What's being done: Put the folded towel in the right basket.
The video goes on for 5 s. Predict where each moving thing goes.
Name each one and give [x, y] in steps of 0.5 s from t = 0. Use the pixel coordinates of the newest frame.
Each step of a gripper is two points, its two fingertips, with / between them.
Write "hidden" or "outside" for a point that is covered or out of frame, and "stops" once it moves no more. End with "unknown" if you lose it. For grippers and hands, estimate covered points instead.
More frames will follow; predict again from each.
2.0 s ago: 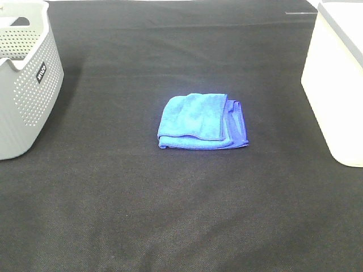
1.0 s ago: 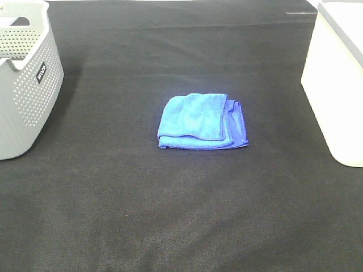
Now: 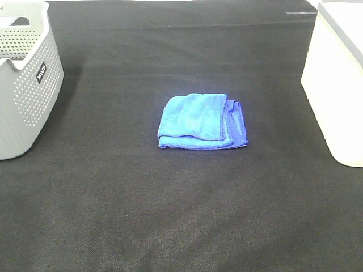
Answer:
folded blue towel: [202, 122] [202, 122] [202, 122] [202, 122] [202, 122] [202, 122] [202, 122] [202, 122] [202, 122] [200, 122] [195, 107]
black robot gripper: outside outside outside outside outside [236, 69]/[282, 81] [227, 87]/[268, 97] [217, 108]/[253, 115] [216, 114]/[252, 121] [205, 113]/[240, 121] [179, 97]/[213, 102]

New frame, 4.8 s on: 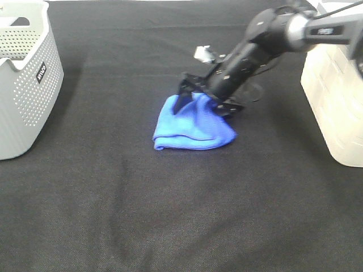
folded blue towel: [193, 123] [196, 82] [199, 42] hidden hidden hidden hidden hidden hidden hidden hidden
black robot gripper: [175, 112]/[212, 118] [184, 74]/[213, 78] [192, 35]/[214, 39] outside outside outside outside outside outside outside outside

